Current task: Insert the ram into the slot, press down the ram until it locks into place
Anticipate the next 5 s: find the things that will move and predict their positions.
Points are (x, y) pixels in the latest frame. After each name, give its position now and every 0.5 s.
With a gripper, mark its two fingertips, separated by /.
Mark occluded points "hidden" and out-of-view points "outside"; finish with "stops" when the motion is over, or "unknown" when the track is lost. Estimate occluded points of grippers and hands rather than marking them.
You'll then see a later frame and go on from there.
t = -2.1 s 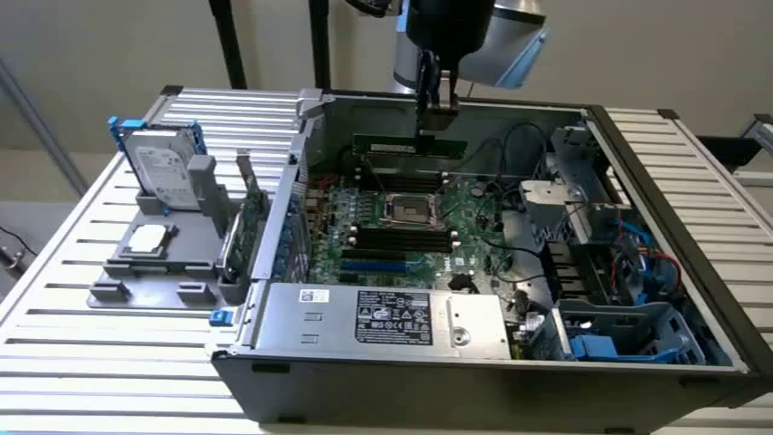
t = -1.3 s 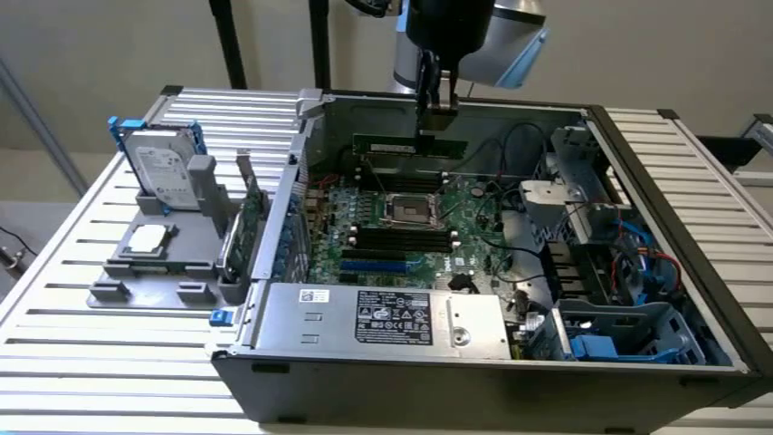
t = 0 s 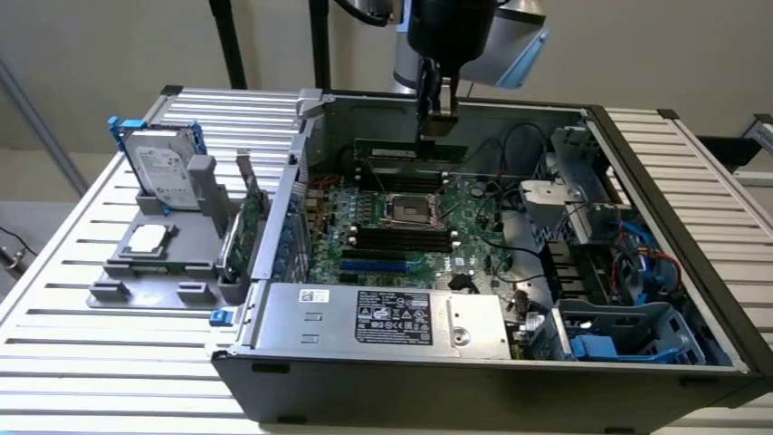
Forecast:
green RAM stick: (411, 152) (411, 158) (411, 164) (411, 170) (410, 176) (409, 182) (408, 187) (407, 192) (407, 197) (407, 201) (407, 205)
black robot gripper: (424, 153)/(424, 146) (425, 160)/(425, 153) (425, 167)/(425, 159) (424, 173)/(424, 166) (423, 178)/(423, 171) (423, 184)/(423, 177) (422, 189)/(422, 182) (422, 194)/(422, 187) (421, 199)/(421, 192) (421, 204)/(421, 196) (420, 208)/(420, 201)

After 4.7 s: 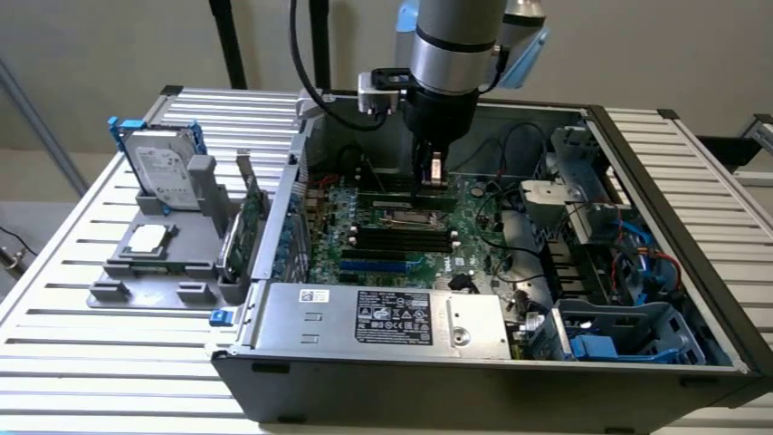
green RAM stick: (407, 203) (406, 207) (406, 211) (405, 215) (405, 220) (405, 224) (405, 227) stops
black robot gripper: (420, 205)/(420, 198) (420, 209)/(420, 202) (420, 214)/(420, 206) (420, 218)/(420, 210) (420, 222)/(420, 215) (419, 226)/(419, 219) (419, 230)/(419, 222) stops

